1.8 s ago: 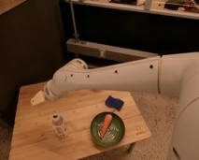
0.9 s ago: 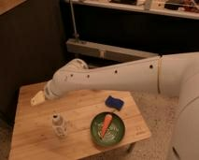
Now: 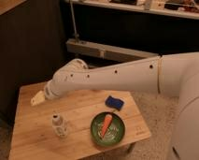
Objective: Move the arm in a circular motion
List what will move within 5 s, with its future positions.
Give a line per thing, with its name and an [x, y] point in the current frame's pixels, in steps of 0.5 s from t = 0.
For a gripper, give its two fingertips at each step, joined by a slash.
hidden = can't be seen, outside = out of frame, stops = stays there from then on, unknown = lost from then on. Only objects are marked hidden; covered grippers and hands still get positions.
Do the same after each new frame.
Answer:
robot's right gripper: [33, 102]/[58, 93] [33, 102]/[58, 93] [33, 85]/[57, 76] [56, 67]/[78, 63] [77, 69]/[100, 68] [86, 92]/[113, 91] [75, 103]/[103, 98] [43, 101]/[71, 92] [14, 95]/[42, 85] [18, 75]/[45, 69] [42, 66]/[68, 62]

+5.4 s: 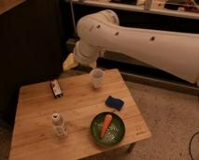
robot's right gripper: [66, 67]/[91, 65] [92, 74]/[118, 75] [98, 87]/[125, 86] [74, 96]/[102, 90] [40, 97]/[68, 88] [24, 83]/[51, 74] [38, 66]/[63, 61] [60, 67]/[84, 64] [83, 74]/[107, 75] [95, 89]/[120, 88] [81, 97]/[106, 91]

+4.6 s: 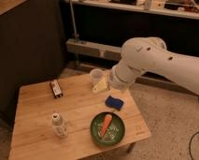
robot's right gripper: [95, 91]/[119, 89] [76, 98]/[101, 91] [47, 96]/[73, 85] [26, 83]/[52, 75] [34, 65]/[57, 63] [51, 63]/[74, 63] [71, 67]/[94, 68] [86, 79]/[110, 78] [78, 91]/[102, 85] [42, 99]/[69, 89] [9, 99]/[38, 84]

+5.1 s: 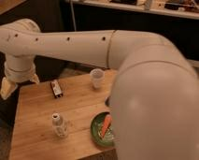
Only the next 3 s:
robot's right gripper: [5, 96]/[35, 82] [18, 79]/[45, 70] [49, 73]/[73, 69] [78, 76]/[102, 75] [83, 85]/[108, 83] [57, 101]/[85, 95] [18, 115]/[52, 103]

